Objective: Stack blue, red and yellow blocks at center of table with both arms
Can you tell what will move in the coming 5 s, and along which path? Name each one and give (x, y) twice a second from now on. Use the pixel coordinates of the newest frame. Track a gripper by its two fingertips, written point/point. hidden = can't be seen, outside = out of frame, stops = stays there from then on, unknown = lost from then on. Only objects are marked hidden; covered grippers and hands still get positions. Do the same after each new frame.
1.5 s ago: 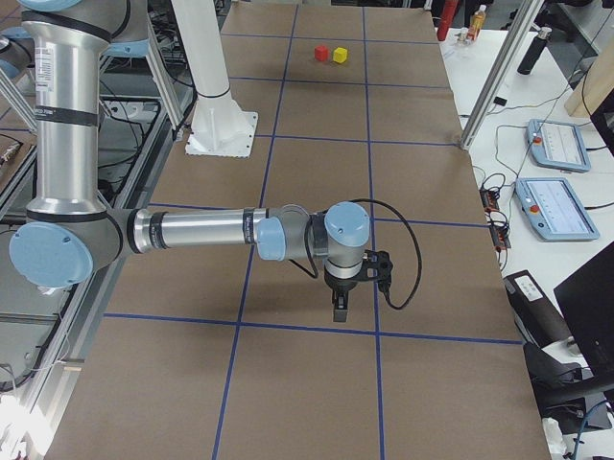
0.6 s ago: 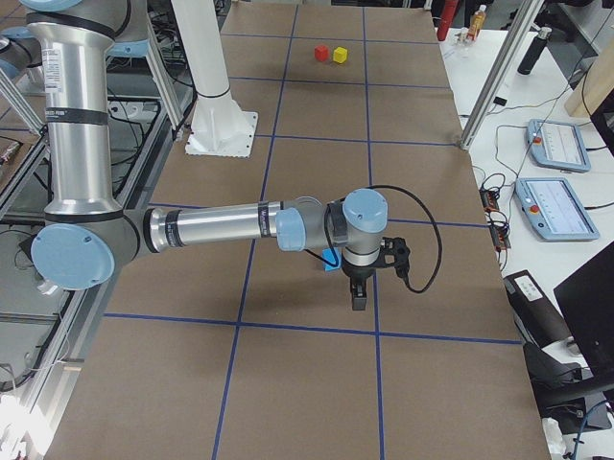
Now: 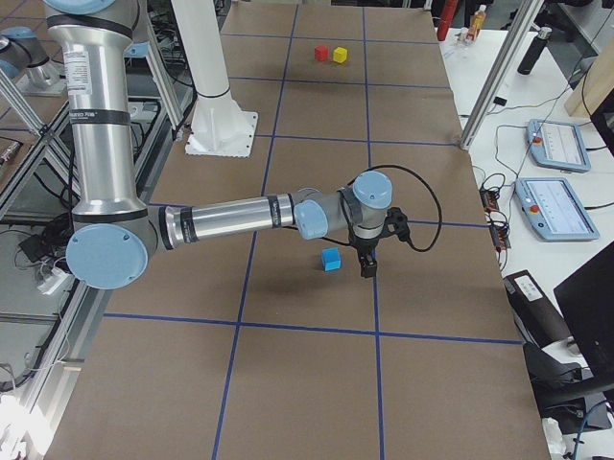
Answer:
blue block: (331, 259) (331, 259) (331, 259) (336, 241) (342, 218) (348, 195) (347, 164) (343, 129) (339, 132) stops
robot's right gripper: (355, 247)/(365, 274) (340, 239)/(349, 264) (329, 239)/(337, 263) (325, 245)/(333, 269) (329, 249)/(334, 263) (343, 207)/(348, 220) (346, 142)/(349, 153) (342, 126)/(342, 135) (338, 129)/(337, 137) (336, 129)/(336, 137) (340, 119)/(339, 134)

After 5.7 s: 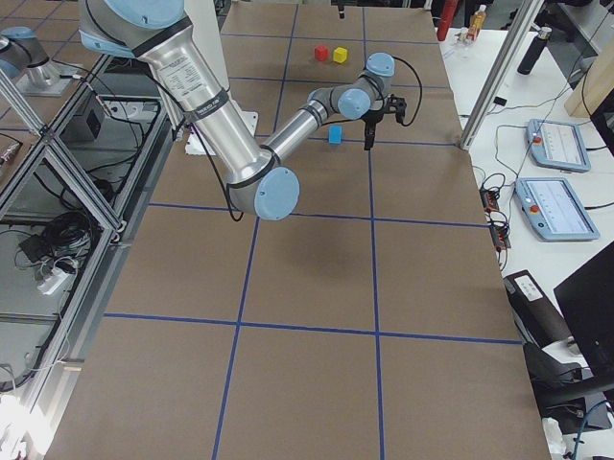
red block: (321, 53) (321, 53) (321, 53) (321, 53) (321, 53) (321, 53) (321, 53) (321, 48) (327, 58) (335, 72) (341, 86)
robot's left gripper: (342, 8)/(342, 15) (332, 21)/(335, 29) (325, 28)/(332, 36) (321, 35)/(328, 44) (317, 40)/(324, 49) (317, 44)/(323, 53) (319, 47)/(323, 53) (320, 44)/(322, 50) (324, 41)/(323, 48) (336, 56)/(334, 63) (346, 83)/(344, 91)
robot's right gripper: (367, 131)/(366, 149) (374, 149)/(377, 169) (375, 152)/(378, 171) (375, 153)/(379, 173) (375, 154)/(378, 173) (375, 154)/(378, 173) (374, 153)/(377, 173) (374, 153)/(377, 173) (376, 157)/(378, 177) (382, 174)/(386, 195) (391, 223)/(399, 247)

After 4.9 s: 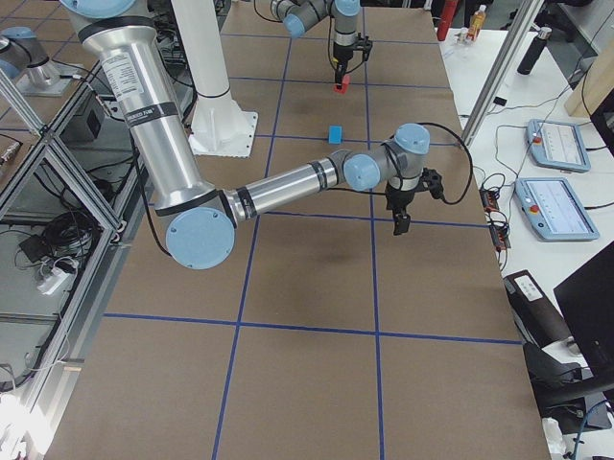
red block: (342, 83) (339, 96) (337, 109) (336, 120) stops
robot's left gripper: (344, 78)/(341, 86) (349, 99)/(347, 107) (338, 111)/(336, 119) (338, 115)/(337, 123) (339, 118)/(338, 126) (340, 114)/(339, 126) (345, 97)/(343, 110) (357, 56)/(353, 68) (353, 36)/(346, 46) (351, 37)/(341, 47) (347, 38)/(338, 47)
robot's right gripper: (390, 211)/(397, 234) (386, 263)/(393, 292) (373, 285)/(380, 317) (371, 287)/(378, 319) (371, 287)/(378, 319) (372, 286)/(379, 318) (373, 287)/(379, 320) (363, 286)/(368, 319) (360, 271)/(364, 305) stops

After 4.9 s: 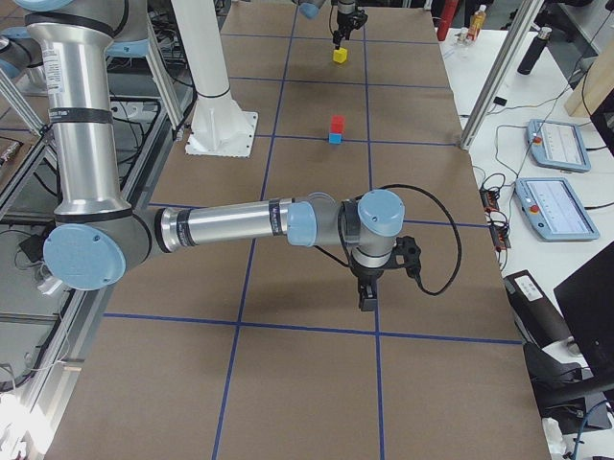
yellow block: (340, 55) (340, 55) (340, 55) (340, 53) (340, 49) (341, 45) (338, 62) (336, 81) (335, 100) (336, 104) (338, 108)
robot's left gripper: (347, 38)/(338, 47) (346, 40)/(337, 49) (347, 43)/(338, 53) (347, 44)/(339, 54) (344, 47)/(340, 52) (344, 39)/(340, 45) (344, 48)/(341, 56) (340, 73)/(338, 81) (340, 94)/(338, 103) (342, 98)/(341, 107) (344, 102)/(342, 111)

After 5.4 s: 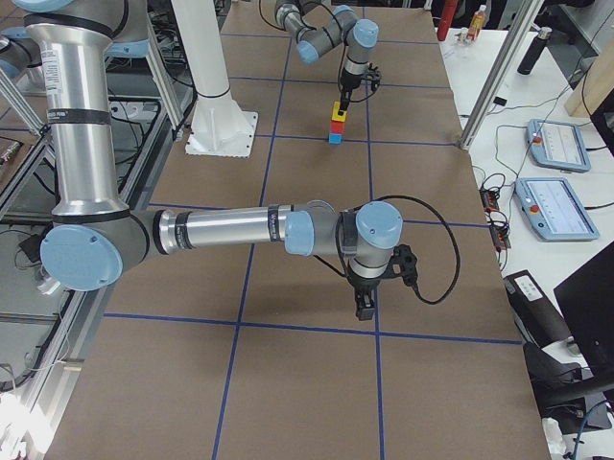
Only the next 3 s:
robot's left gripper: (344, 103)/(343, 112) (343, 101)/(341, 113) (346, 88)/(345, 103) (339, 42)/(335, 54) outside/(348, 9) outside outside
robot's right gripper: (354, 280)/(360, 313) (354, 280)/(360, 313) (355, 280)/(361, 313) (355, 279)/(361, 312) (356, 283)/(363, 318) (344, 295)/(349, 330) (343, 291)/(347, 325)

